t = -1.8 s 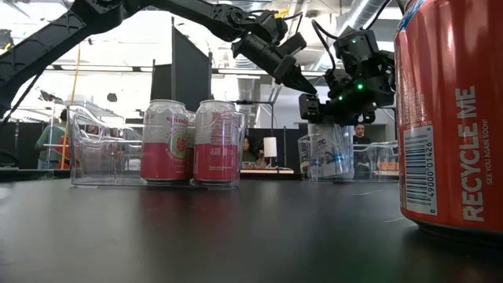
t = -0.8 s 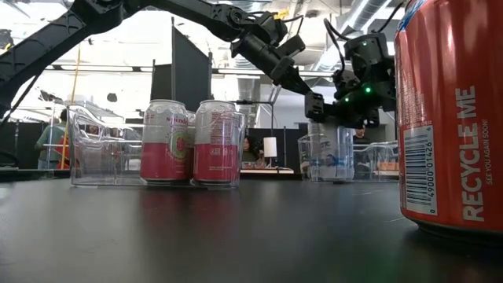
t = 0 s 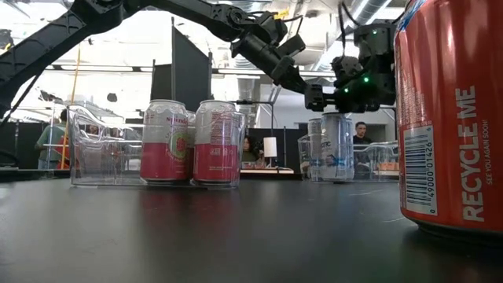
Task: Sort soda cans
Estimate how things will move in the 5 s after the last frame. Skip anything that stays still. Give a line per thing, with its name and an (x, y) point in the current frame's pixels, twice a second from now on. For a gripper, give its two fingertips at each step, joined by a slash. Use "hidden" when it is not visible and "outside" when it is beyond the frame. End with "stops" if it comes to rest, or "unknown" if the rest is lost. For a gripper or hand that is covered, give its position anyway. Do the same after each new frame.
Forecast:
robot's left gripper: (312, 94)/(312, 94) (320, 72)/(320, 72) (313, 23)/(313, 23) outside outside outside outside outside outside outside outside
robot's right gripper: (310, 106)/(336, 107) (311, 80)/(337, 77) (334, 49)/(356, 46) (416, 10)/(403, 34) outside/(428, 12) outside/(445, 14) outside/(482, 8) outside outside outside outside

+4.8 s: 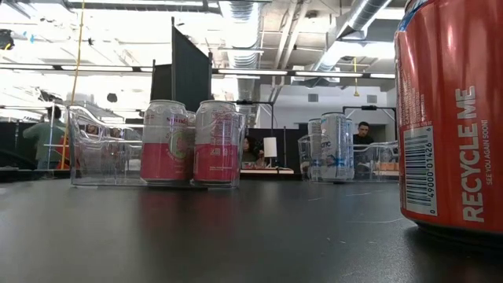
red soda can: hidden hidden hidden hidden hidden hidden (274, 8) (263, 24) (253, 44) stops
robot's left gripper: outside outside outside outside outside outside (213, 21)/(219, 16) (236, 36)/(238, 32) (246, 58)/(248, 56) (256, 62)/(258, 63) (254, 64)/(257, 65)
robot's right gripper: outside outside outside outside outside/(461, 7) outside (276, 1)/(270, 9) (260, 24)/(257, 30) (247, 49)/(245, 52) (247, 46)/(244, 49) (245, 45)/(242, 47)

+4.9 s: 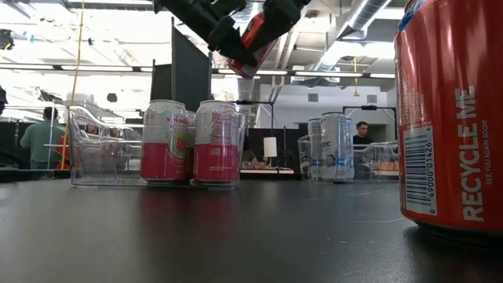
red soda can: (255, 45) (231, 51) (208, 58) (188, 68) (181, 93) (175, 118) hidden (205, 119) (205, 121) hidden hidden
robot's left gripper: (256, 63)/(258, 64) (252, 68)/(255, 67) (235, 64)/(241, 61) (182, 81)/(196, 78) (165, 114)/(184, 111) (163, 134)/(182, 133) (171, 145)/(191, 142) (195, 143)/(213, 137) (204, 137)/(222, 130) (192, 140)/(211, 138) (192, 139)/(210, 138)
robot's right gripper: (245, 45)/(242, 48) (243, 37)/(243, 39) (258, 26)/(259, 30) (259, 18)/(260, 23) (256, 14)/(257, 19) (257, 15)/(256, 19) (257, 15)/(256, 19) (256, 14)/(256, 19) (254, 12)/(255, 17) (255, 12)/(255, 17) (246, 38)/(245, 43)

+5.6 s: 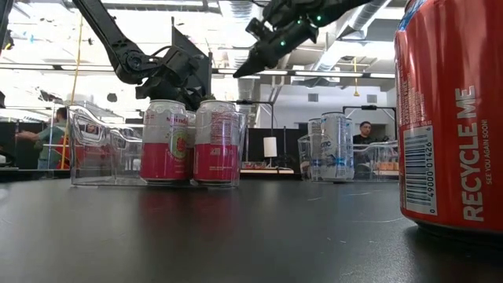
robot's left gripper: (204, 138)/(219, 137) (212, 135)/(225, 135) (211, 137)/(224, 137) (211, 136)/(223, 136) (211, 135)/(225, 135) (212, 133)/(225, 133) (210, 133)/(224, 132) (216, 125)/(227, 125) (220, 142)/(230, 142) (219, 142)/(231, 141) (220, 132)/(231, 130)
robot's right gripper: (234, 76)/(234, 76) (234, 86)/(234, 86) (224, 102)/(224, 102) (222, 104)/(222, 104) (219, 103)/(219, 103) (221, 104)/(221, 104) (221, 105)/(221, 105) (220, 104)/(220, 104) (221, 126)/(221, 126) (221, 127)/(221, 127) (220, 118)/(220, 118)

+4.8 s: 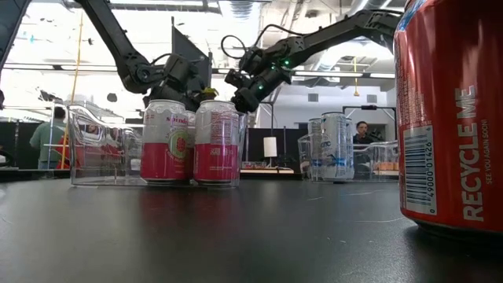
red soda can: (454, 118) (454, 118) (454, 118) (454, 118) (454, 118) (454, 118) (454, 118) (454, 118) (469, 118) (484, 118) (489, 118)
robot's left gripper: (221, 136)/(233, 134) (216, 123)/(227, 121) (205, 95)/(216, 91) (205, 79)/(211, 73) (217, 74)/(216, 65) (221, 30)/(194, 13) (262, 23)/outside (337, 60)/(269, 22) (424, 92)/(370, 55) (467, 68)/(423, 20) (469, 81)/(444, 40)
robot's right gripper: (220, 123)/(220, 123) (220, 115)/(220, 115) (225, 87)/(225, 87) (265, 40)/(265, 40) outside outside outside outside outside outside outside

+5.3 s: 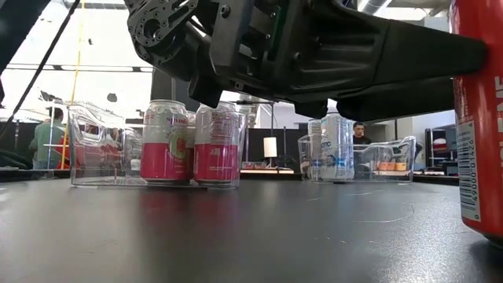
red soda can: (489, 118) (495, 115) (496, 115) (479, 116) (477, 117) (475, 118) (472, 119) (459, 120) (453, 120) (451, 119) (449, 118)
robot's left gripper: (464, 90)/(445, 56) (452, 103)/(445, 76) (437, 114)/(437, 92) (423, 135)/(416, 120) (392, 178)/(363, 171) (384, 175)/(318, 148) (434, 128)/(393, 101) (449, 111)/(427, 74) (464, 111)/(462, 75) (459, 110)/(469, 83) (454, 111)/(474, 84)
robot's right gripper: outside outside outside outside outside outside outside outside (489, 95)/(489, 96) (477, 100)/(476, 100) (479, 110)/(478, 111)

